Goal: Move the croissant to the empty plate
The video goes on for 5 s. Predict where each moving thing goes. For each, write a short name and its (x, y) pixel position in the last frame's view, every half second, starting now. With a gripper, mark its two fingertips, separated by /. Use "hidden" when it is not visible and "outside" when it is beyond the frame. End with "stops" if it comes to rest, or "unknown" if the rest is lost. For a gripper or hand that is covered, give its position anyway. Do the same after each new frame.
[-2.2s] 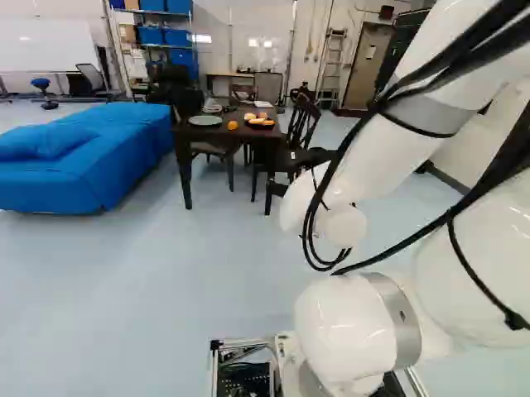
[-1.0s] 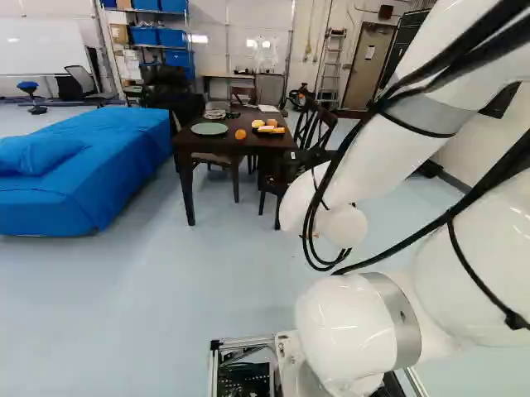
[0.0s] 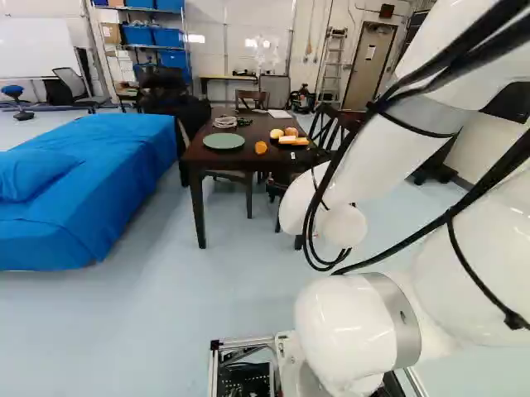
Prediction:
orange-brown croissant: (261, 148) (265, 157) (280, 169) (287, 175) (287, 175) (287, 175) hidden hidden (287, 175) stops
robot's right gripper: (274, 182)/(309, 182) (274, 182)/(309, 182) (274, 182)/(309, 182) (274, 182)/(309, 182) (274, 182)/(309, 182) (272, 175)/(307, 174) (273, 166)/(306, 166) (271, 166)/(304, 166) stops

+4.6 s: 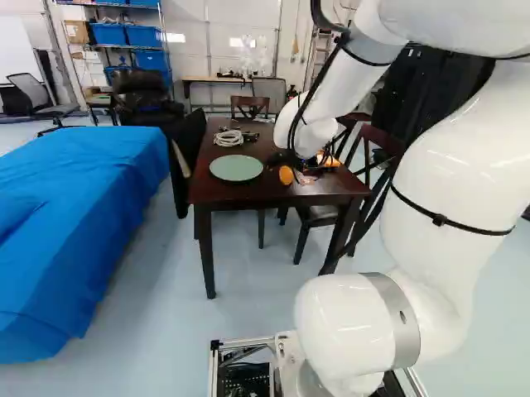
robot's right gripper: (273, 169)/(304, 170) (272, 170)/(303, 170) (272, 170)/(303, 170) (271, 175)/(302, 176) (270, 170)/(299, 171) (272, 171)/(301, 173) (272, 175)/(301, 176) (273, 175)/(301, 176) (276, 176)/(297, 177) (279, 177)/(293, 178) (282, 176)/(290, 177)

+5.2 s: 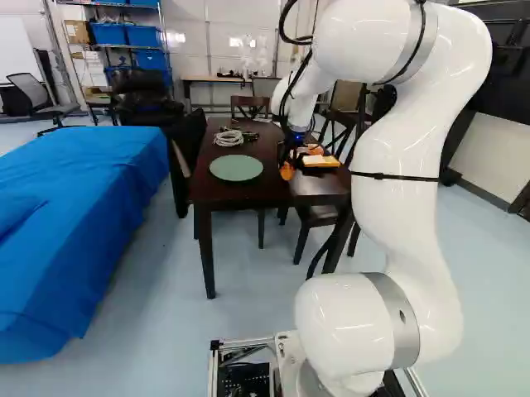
orange-brown croissant: (287, 172) (287, 165) (279, 162) (267, 161) (255, 158) (246, 157) (241, 158) (240, 161) (239, 164) stops
robot's right gripper: (282, 174)/(291, 174) (283, 166)/(292, 167) (275, 164)/(284, 164) (263, 163)/(271, 162) (251, 161)/(259, 160) (242, 160)/(250, 159) (237, 161)/(245, 160) (236, 165)/(244, 164) (236, 168)/(244, 167) (230, 167)/(250, 165) (226, 165)/(254, 163)

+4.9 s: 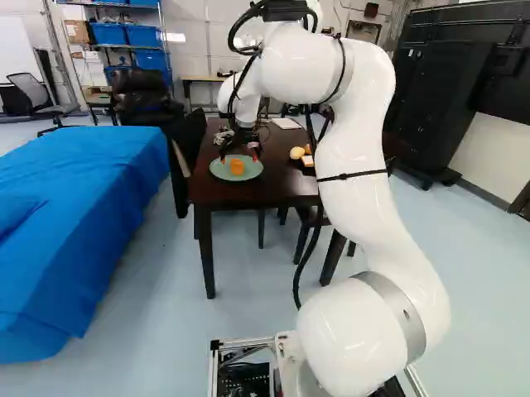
robot's right gripper: (226, 165)/(254, 163) (228, 161)/(256, 159) (235, 155)/(264, 154) (241, 153)/(271, 152) (249, 156)/(280, 156) (251, 157)/(282, 157) (252, 158)/(283, 158) (254, 161)/(285, 160) (257, 164)/(288, 164) (262, 168)/(294, 168) (266, 173)/(299, 173)

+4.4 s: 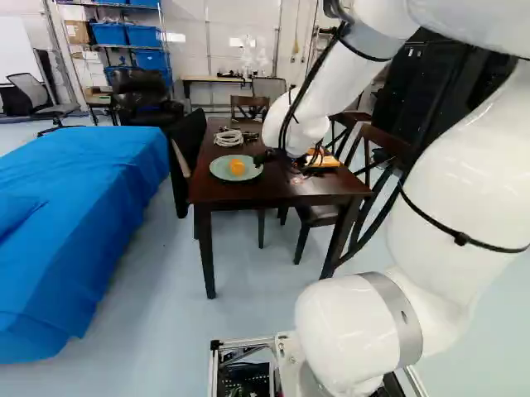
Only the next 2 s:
robot's right gripper: (261, 167)/(292, 167) (265, 172)/(298, 172) (269, 177)/(303, 176) (272, 180)/(307, 179) (273, 182)/(309, 181)

